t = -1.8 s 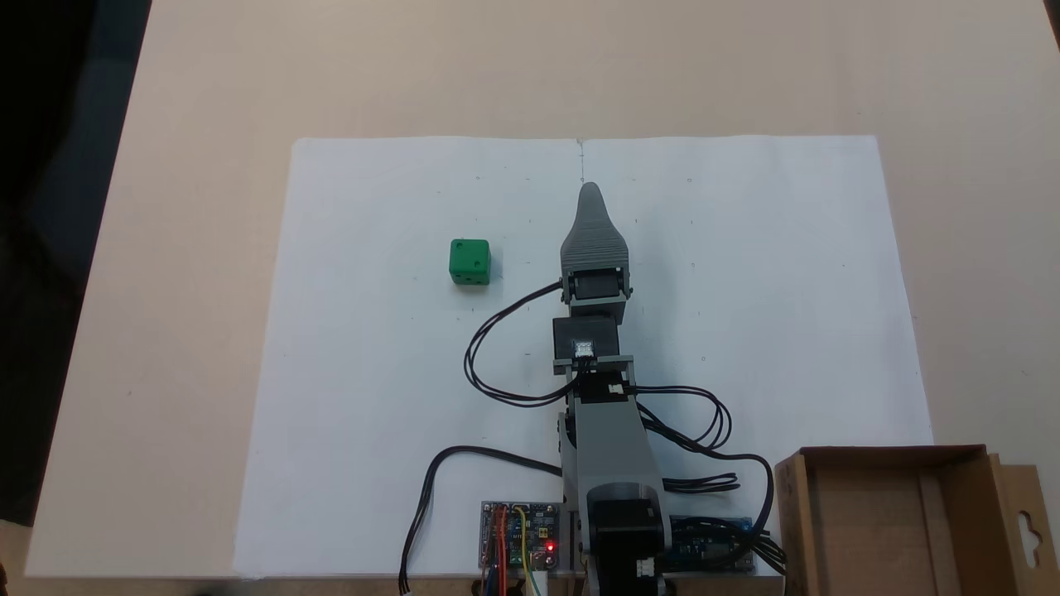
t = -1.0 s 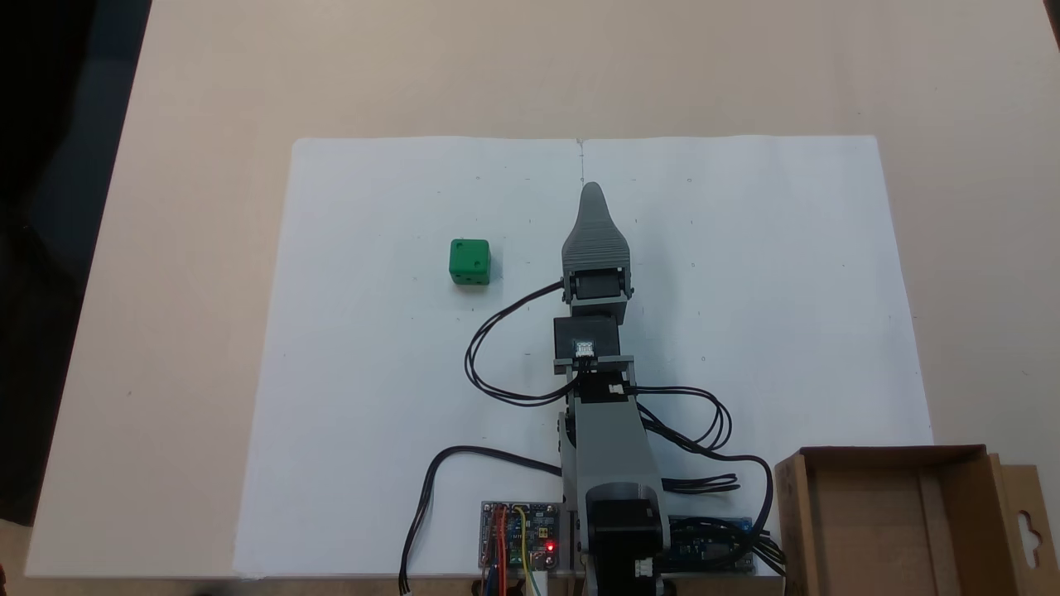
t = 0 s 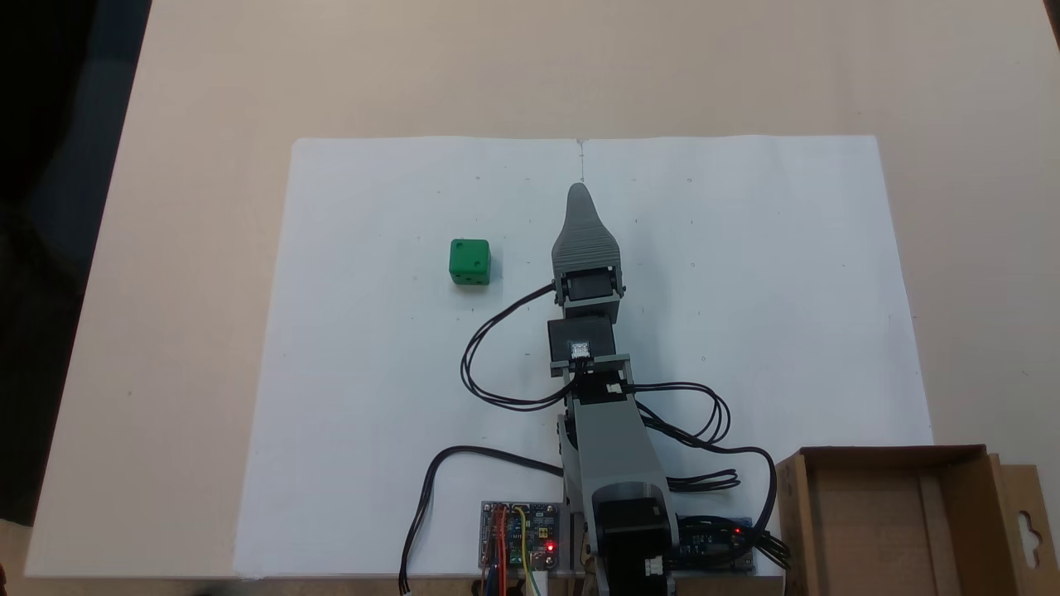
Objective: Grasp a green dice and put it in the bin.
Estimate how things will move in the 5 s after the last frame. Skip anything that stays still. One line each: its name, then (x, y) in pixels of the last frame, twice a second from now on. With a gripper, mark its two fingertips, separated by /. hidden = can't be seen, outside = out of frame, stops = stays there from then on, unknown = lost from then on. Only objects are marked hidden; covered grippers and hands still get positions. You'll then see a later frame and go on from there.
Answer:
gripper: (582, 188)/(575, 210) (565, 155)/(563, 193) (537, 149)/(530, 205) (521, 185)/(505, 238) (489, 169)/(477, 219) (469, 181)/(458, 230) (457, 214)/(449, 261) stops

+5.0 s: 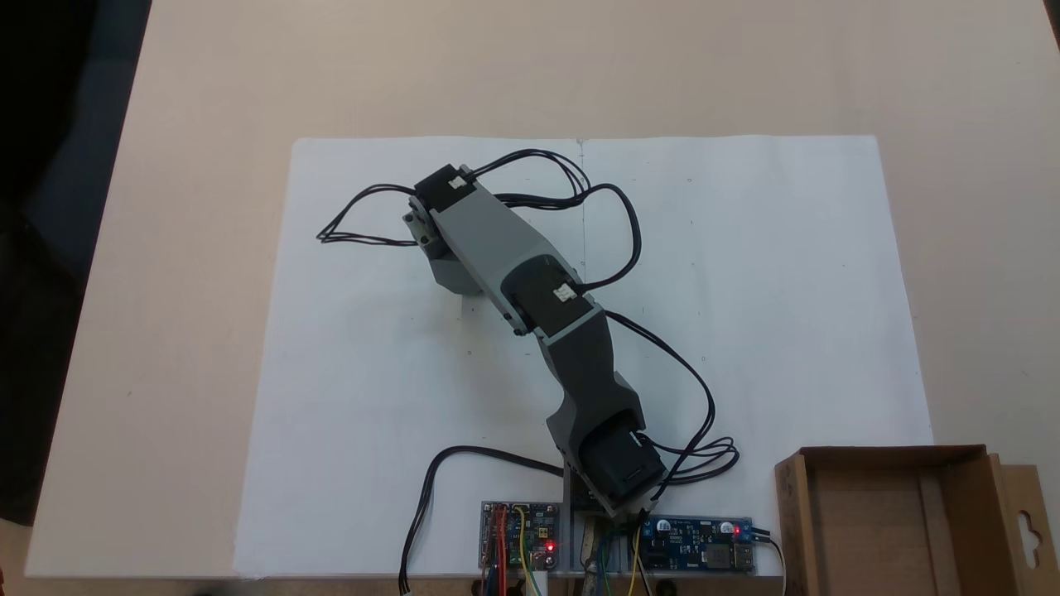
gripper: (459, 215)/(449, 259) (460, 218)/(450, 261) (458, 228)/(450, 263) (457, 235)/(451, 263) (468, 230)/(461, 257) (472, 229)/(465, 253) (589, 148)/(570, 171) (737, 150)/(712, 172) (920, 253)/(885, 271) (1000, 443)/(957, 450) (983, 517)/(941, 521)

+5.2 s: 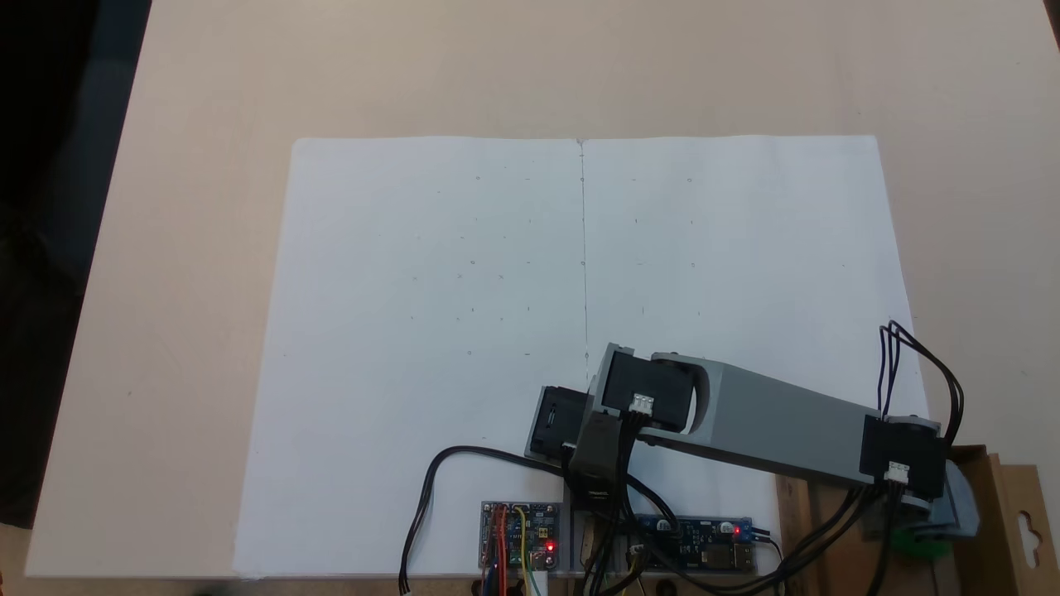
green dice: (916, 530) (878, 568) stops
gripper: (1006, 516)/(934, 522) (1018, 479)/(941, 492) (994, 227)/(924, 261) (786, 64)/(749, 122) (617, 81)/(605, 141) (610, 105)/(598, 165) (601, 175)/(591, 227) (601, 214)/(591, 257) (608, 194)/(596, 226) (613, 187)/(600, 211) (613, 187)/(600, 210)

